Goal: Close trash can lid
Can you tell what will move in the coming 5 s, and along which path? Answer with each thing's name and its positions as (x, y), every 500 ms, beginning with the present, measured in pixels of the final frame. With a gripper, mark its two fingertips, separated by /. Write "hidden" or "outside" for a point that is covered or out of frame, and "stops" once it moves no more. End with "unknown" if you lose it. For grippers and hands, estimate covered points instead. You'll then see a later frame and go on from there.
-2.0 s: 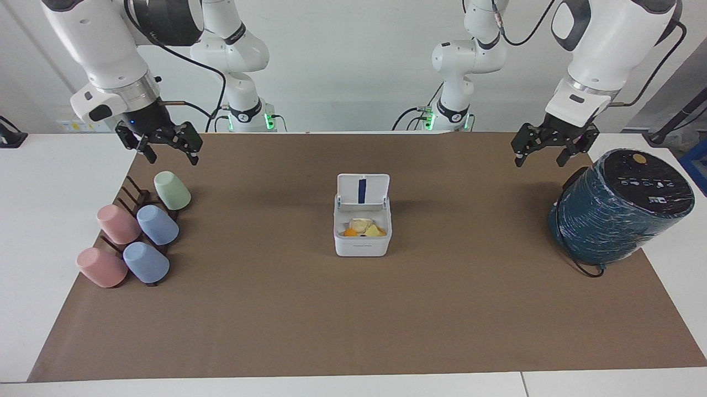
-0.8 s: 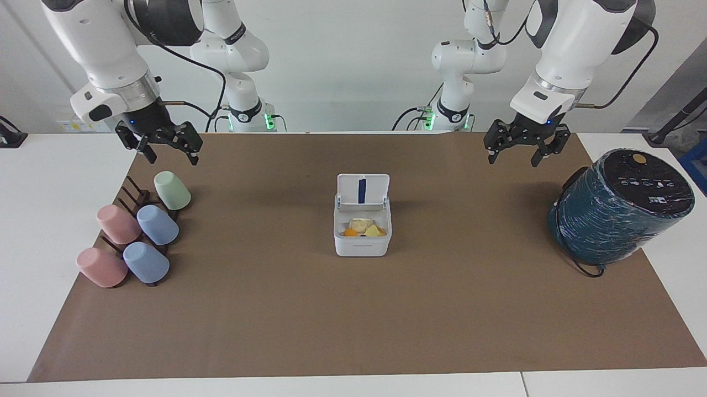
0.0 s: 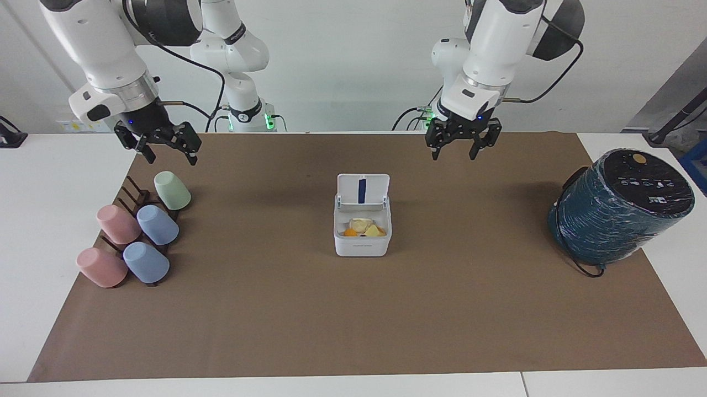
white trash can lid: (362, 191) (362, 191) (362, 191) (362, 192) (362, 194) (362, 197) (362, 199) (362, 204) (362, 210) stops
robot's left gripper: (436, 158)/(470, 157) (393, 154)/(406, 153) (383, 158)/(383, 158) (375, 172)/(375, 172) (370, 184)/(370, 184) (368, 195)/(369, 195) (371, 204)/(372, 204) (370, 211)/(370, 211) (367, 224)/(367, 224) (365, 236)/(366, 236) (364, 239)/(365, 239)

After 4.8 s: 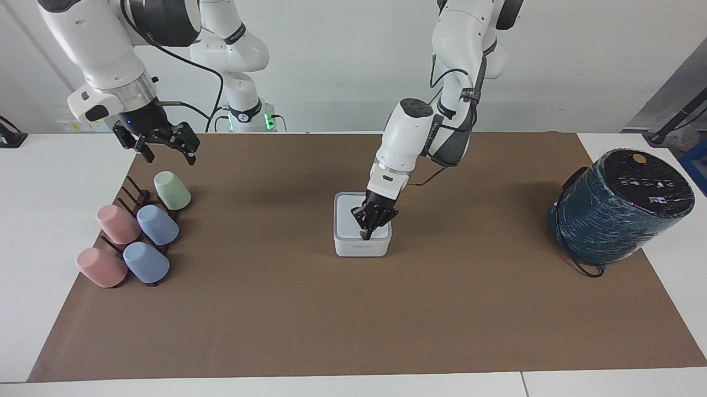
robot's left gripper: (364, 239)/(365, 239) (364, 239)/(365, 239) (367, 237)/(367, 237) (399, 217)/(399, 217) (487, 189)/(487, 189) (535, 163)/(535, 163) (537, 155)/(537, 155) (533, 162)/(534, 162) (527, 164)/(534, 164) (514, 158)/(552, 160) (515, 159)/(554, 160)

